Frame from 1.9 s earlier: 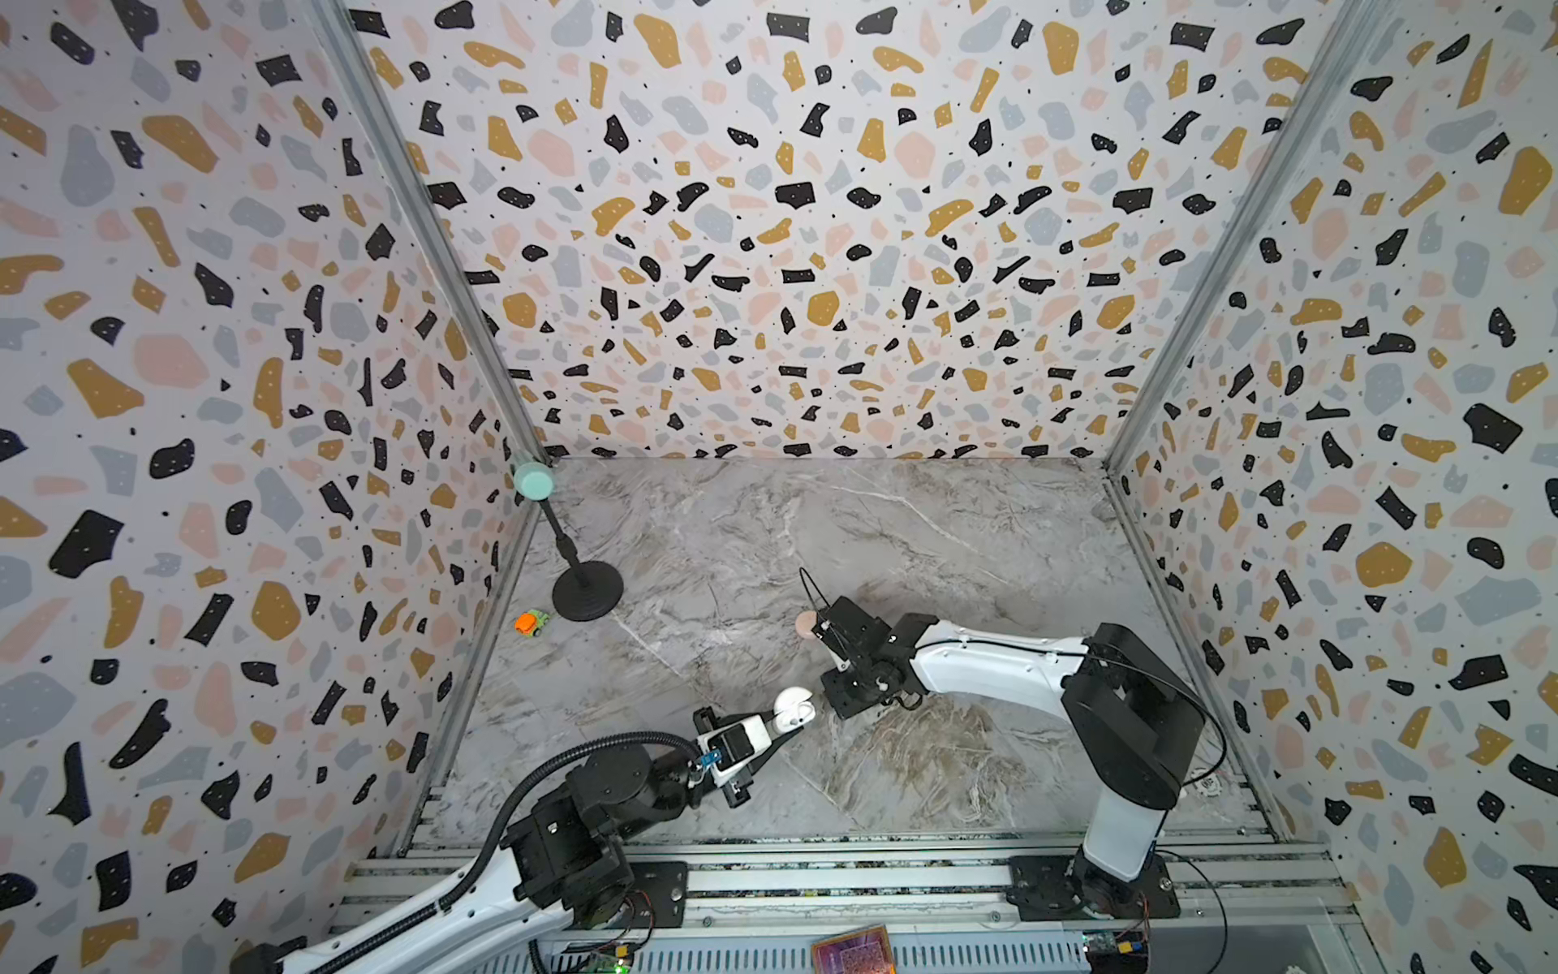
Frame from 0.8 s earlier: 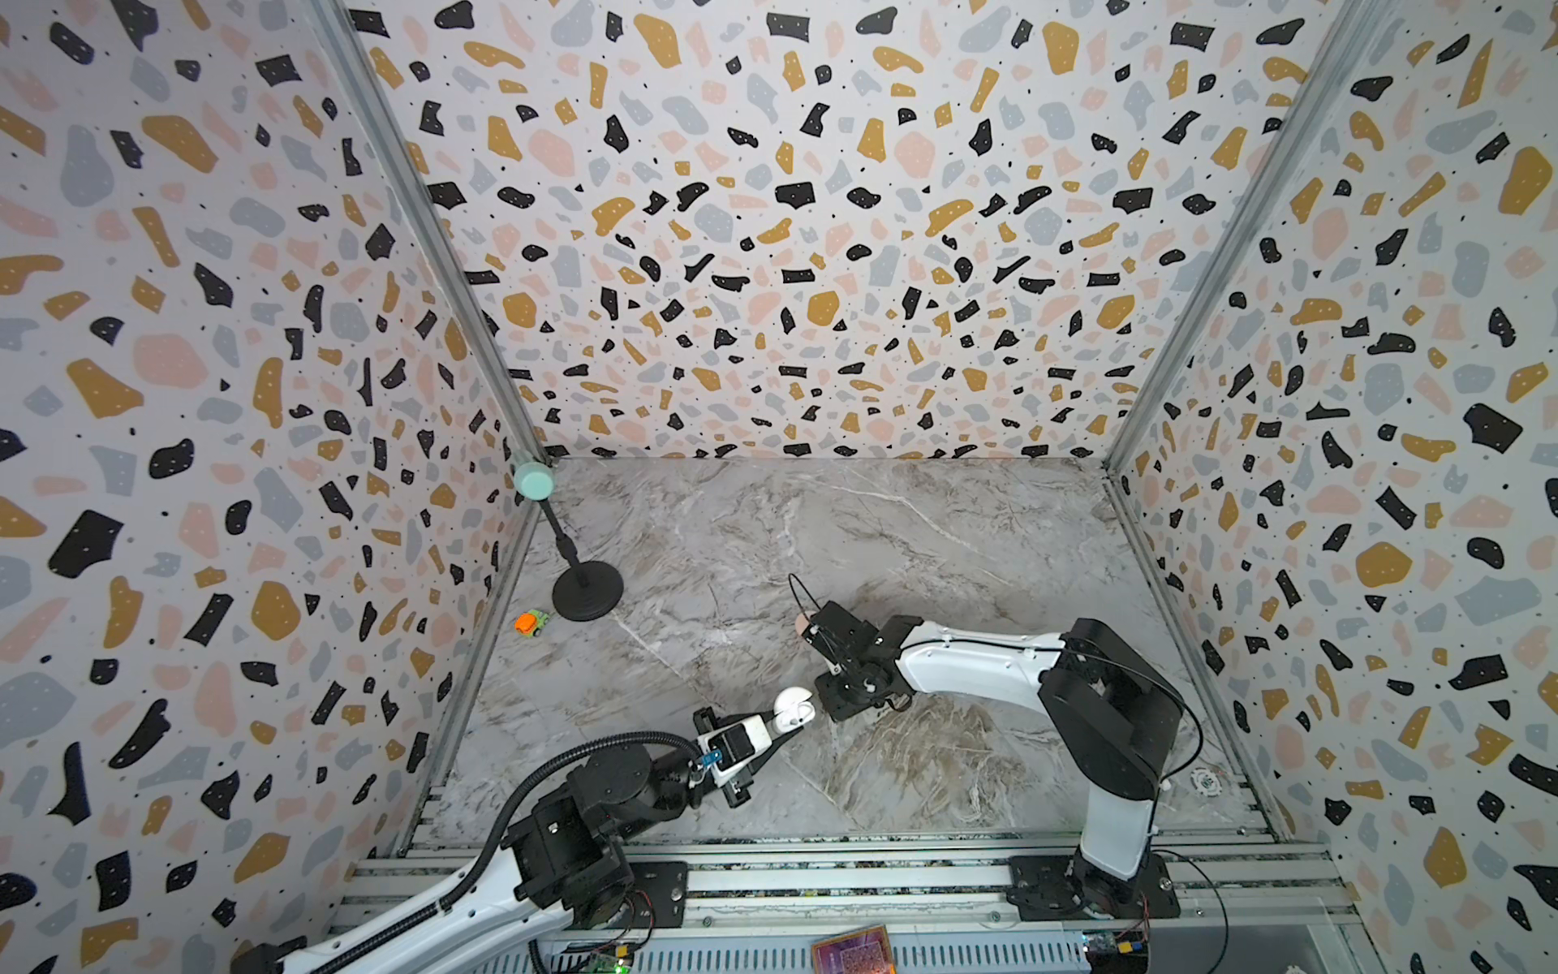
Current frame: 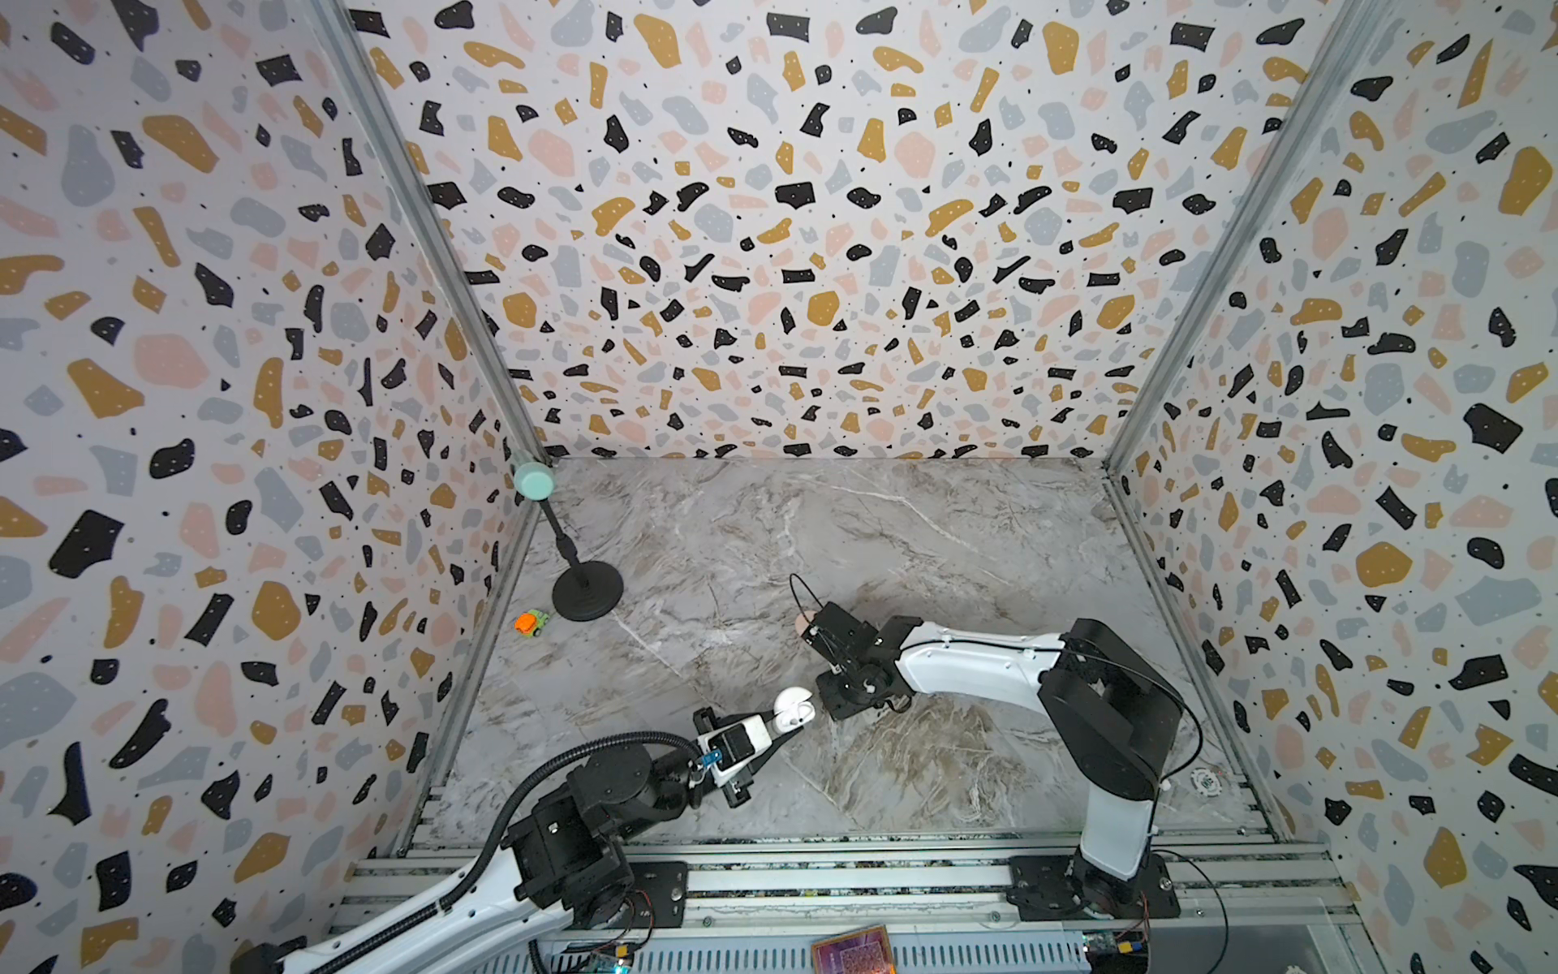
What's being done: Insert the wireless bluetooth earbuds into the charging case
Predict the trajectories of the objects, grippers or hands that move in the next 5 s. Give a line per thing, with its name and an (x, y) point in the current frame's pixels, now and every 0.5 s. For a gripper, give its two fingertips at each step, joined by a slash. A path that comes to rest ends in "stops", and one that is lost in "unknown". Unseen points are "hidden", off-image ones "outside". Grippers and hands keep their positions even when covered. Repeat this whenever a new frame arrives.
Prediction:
white wireless earbud: hidden hidden hidden hidden (845, 636) (830, 650) (811, 662) (789, 674) (784, 682) (779, 692) (779, 694)
right gripper: (852, 713)/(862, 706) (850, 716)/(859, 709) (852, 696)/(859, 689) (852, 664)/(857, 654) (845, 646)/(852, 638) (826, 659)/(833, 650) (806, 670)/(813, 660) (784, 684)/(791, 674) (777, 692)/(786, 682) (773, 702)/(781, 692) (772, 704)/(781, 694)

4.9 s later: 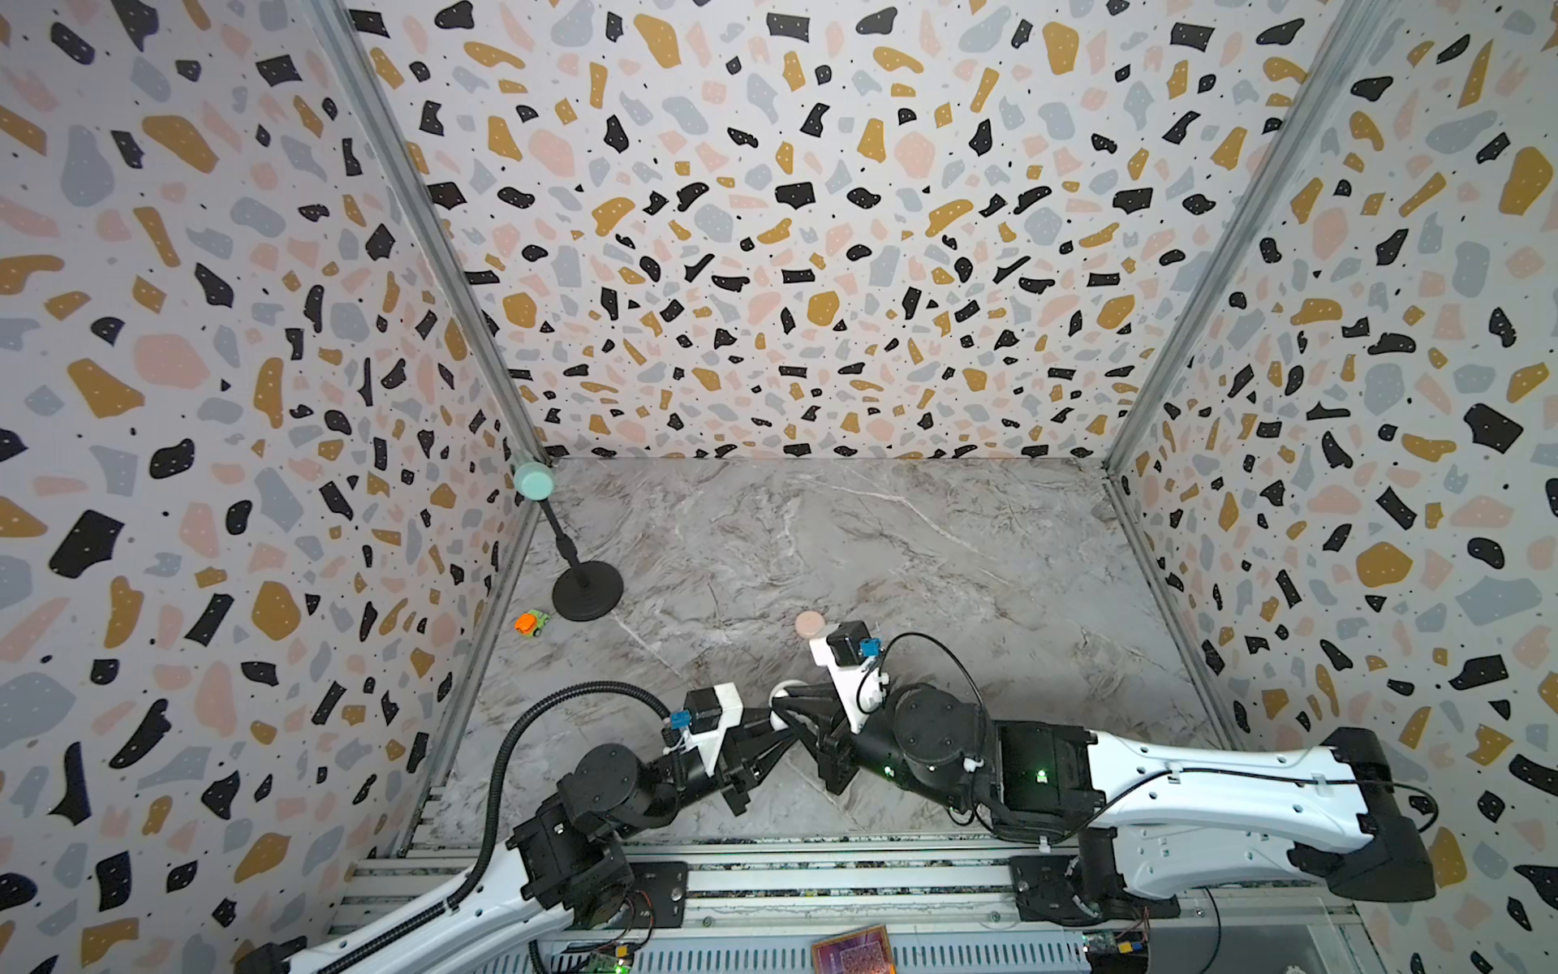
white earbud charging case: (786, 701) (786, 700) (786, 699) (786, 696) (787, 698) (792, 709) (797, 719) stops
white wireless earbud: (779, 694) (779, 695) (779, 696) hidden hidden hidden (803, 723) (811, 734) (811, 738) hidden (811, 726)
left gripper: (781, 709)/(801, 728) (781, 709)/(800, 728) (781, 709)/(798, 728) (779, 706)/(796, 726) (780, 708)/(797, 727) (787, 715)/(805, 735) (795, 722)/(812, 743) stops
right gripper: (772, 704)/(781, 694) (772, 705)/(781, 695) (772, 706)/(781, 696) (772, 709)/(787, 692) (776, 706)/(795, 687) (798, 695)/(829, 667) (821, 684)/(862, 647) (818, 705)/(850, 666) (804, 722)/(827, 682) (801, 740)/(815, 695) (811, 752)/(821, 702)

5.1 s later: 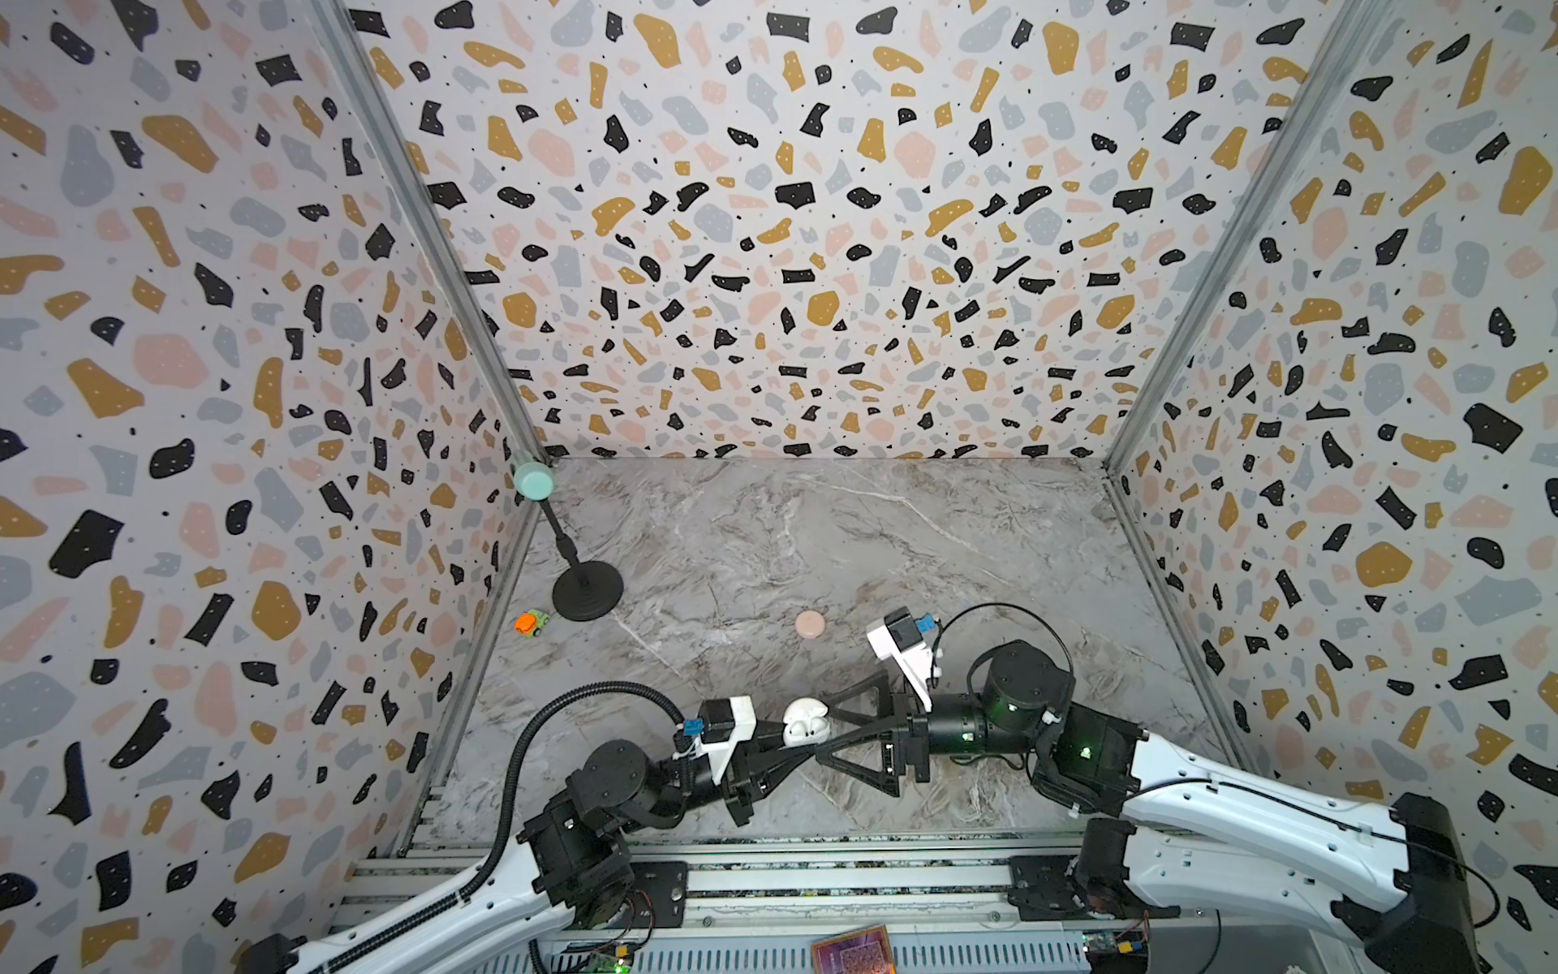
white earbud charging case: (806, 721) (806, 718) (808, 721) (808, 726) (808, 728) (806, 716) (808, 673) stops
left gripper: (803, 723)/(818, 748) (803, 718)/(818, 743) (806, 723)/(820, 748) (806, 726)/(820, 750) (805, 721)/(820, 747) (802, 711)/(820, 733) (801, 675)/(824, 692) stops
right gripper: (813, 755)/(823, 704) (850, 779)/(835, 716) (835, 728)/(847, 684) (813, 748)/(828, 701) (849, 732)/(856, 687) (908, 658)/(946, 634) (965, 639)/(1026, 631) (982, 648)/(1052, 643) stops

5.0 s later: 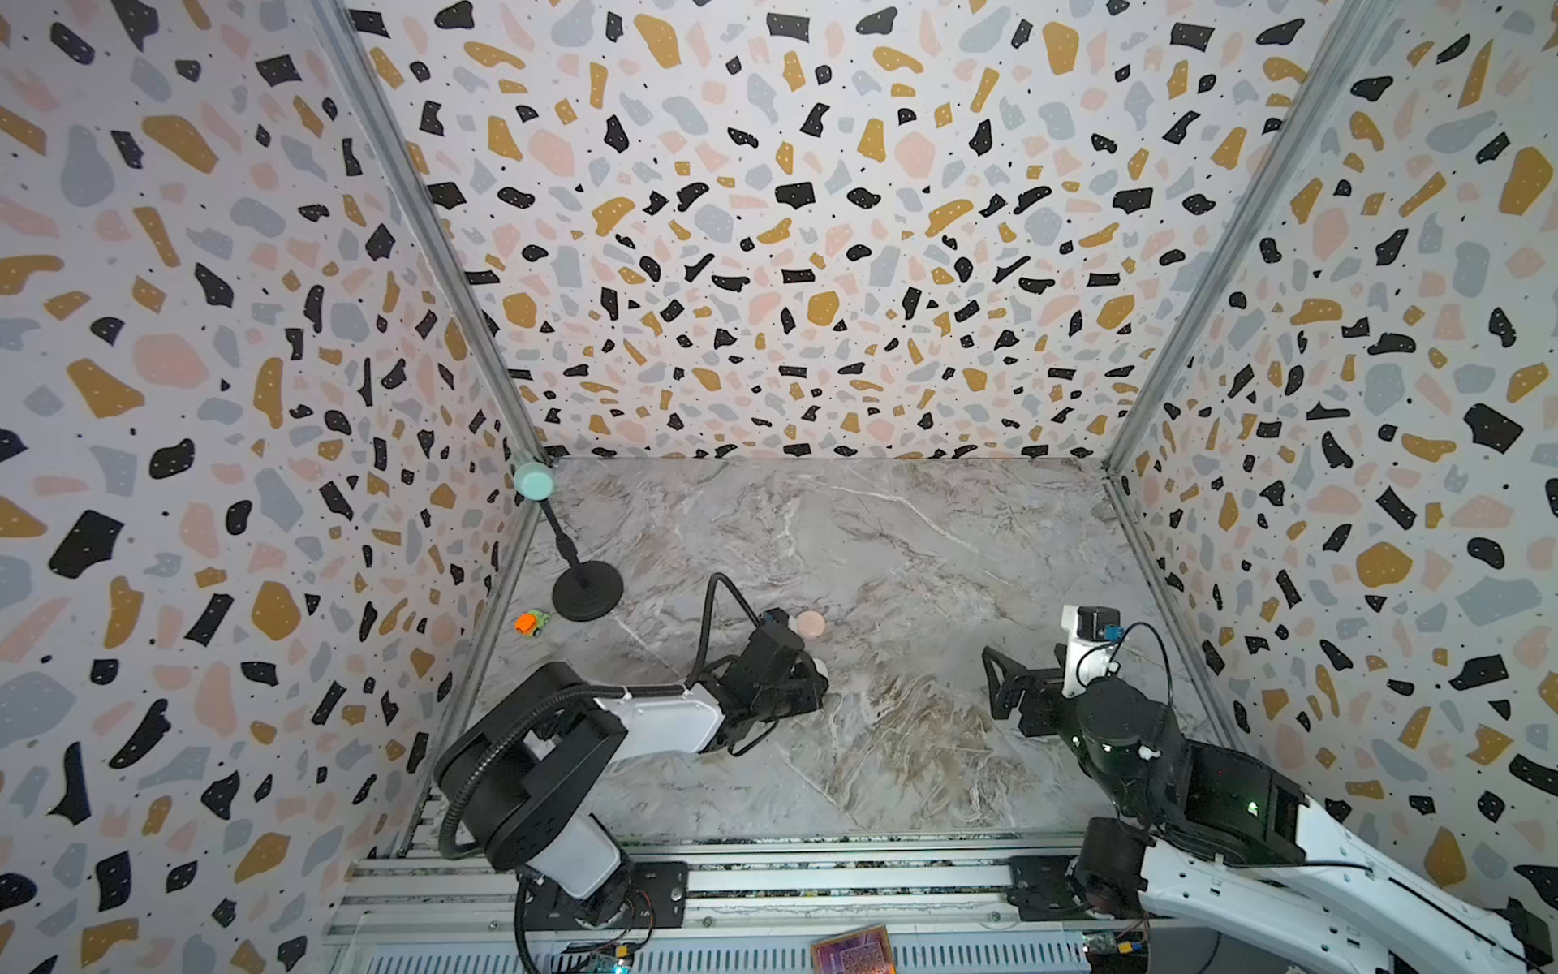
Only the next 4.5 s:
left gripper: (801, 665)/(828, 682) (801, 662)/(825, 679) (801, 662)/(825, 679) (796, 662)/(829, 683) (794, 662)/(826, 686) (794, 649)/(825, 671) (734, 635)/(774, 651) (645, 623)/(698, 631) (578, 611)/(644, 613) (575, 606)/(648, 606)
right gripper: (983, 650)/(1054, 645) (983, 650)/(1054, 645) (983, 650)/(1054, 645) (983, 650)/(1054, 645) (983, 650)/(1054, 645) (980, 652)/(1051, 645) (991, 641)/(1062, 636) (1009, 624)/(1081, 623) (1024, 605)/(1098, 608) (1027, 592)/(1105, 597)

